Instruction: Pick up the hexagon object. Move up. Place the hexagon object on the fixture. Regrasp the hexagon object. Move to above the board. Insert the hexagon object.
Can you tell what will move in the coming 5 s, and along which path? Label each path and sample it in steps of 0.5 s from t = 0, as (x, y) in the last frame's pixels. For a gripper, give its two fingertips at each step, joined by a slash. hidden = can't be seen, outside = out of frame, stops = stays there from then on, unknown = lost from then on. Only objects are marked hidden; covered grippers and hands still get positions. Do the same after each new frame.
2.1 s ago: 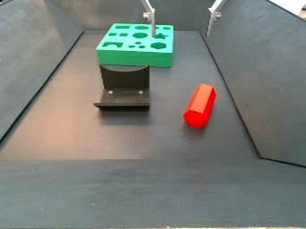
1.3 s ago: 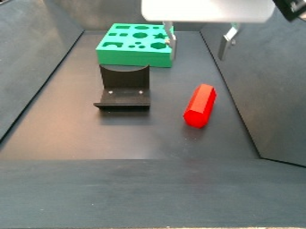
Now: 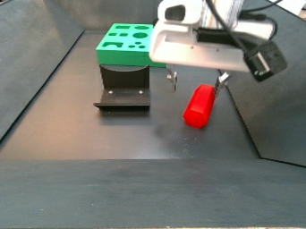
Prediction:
red hexagonal peg: (200, 105) (198, 105) (198, 105) (195, 105) (195, 103) (197, 101) (199, 90) (201, 74) (207, 51) (211, 33) (202, 31)
gripper: (175, 90)/(212, 94) (176, 100)/(210, 106) (177, 101)/(211, 106) (183, 103)/(204, 107) (186, 102)/(201, 104) (188, 101)/(203, 103) (189, 90)/(205, 92) (191, 75)/(208, 77) (194, 56)/(212, 58) (200, 31)/(219, 33) (188, 36)/(207, 35)

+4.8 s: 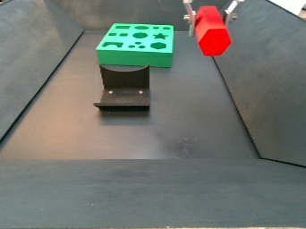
red hexagonal peg: (211, 30) (190, 33) (174, 34) (156, 25) (143, 21) (131, 23) (125, 35) (124, 62) (124, 79) stops
gripper: (196, 35)/(215, 34) (179, 38)/(197, 36) (164, 39)/(182, 38) (146, 29)/(164, 29) (134, 22)/(152, 23) (122, 20)/(140, 21) (116, 31)/(133, 31) (116, 60)/(132, 60) (116, 76)/(131, 76) (106, 75)/(139, 75) (101, 56)/(138, 56)

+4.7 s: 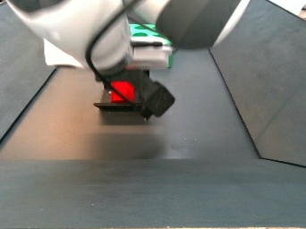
gripper: (104, 69)/(138, 69) (99, 45)/(137, 45) (98, 13)/(137, 12) (100, 7)/(140, 4) (100, 10)/(140, 5) (100, 11)/(140, 6) (100, 8)/(142, 6) (99, 6)/(143, 4) (102, 18)/(144, 15) (107, 50)/(145, 46) (109, 71)/(144, 67)

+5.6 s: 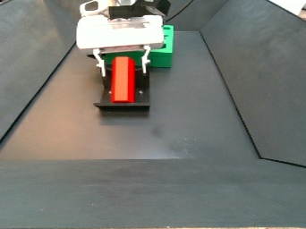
red hexagonal peg: (123, 79) (127, 74) (133, 50) (139, 23) (145, 3) hidden hidden hidden hidden hidden (156, 0)
gripper: (109, 78)/(143, 75) (120, 71)/(136, 70) (125, 49)/(142, 48) (130, 21)/(149, 20) outside outside outside outside outside outside outside

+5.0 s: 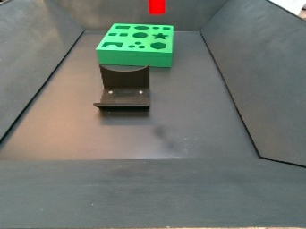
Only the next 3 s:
red hexagonal peg: (156, 0) (156, 10) (156, 19) (157, 22) (158, 26) (158, 28) (157, 32)
gripper: outside (150, 5)/(160, 5) (151, 14)/(162, 16) (153, 18)/(163, 19) (153, 18)/(163, 19) (153, 22)/(164, 23) (151, 25)/(162, 27)

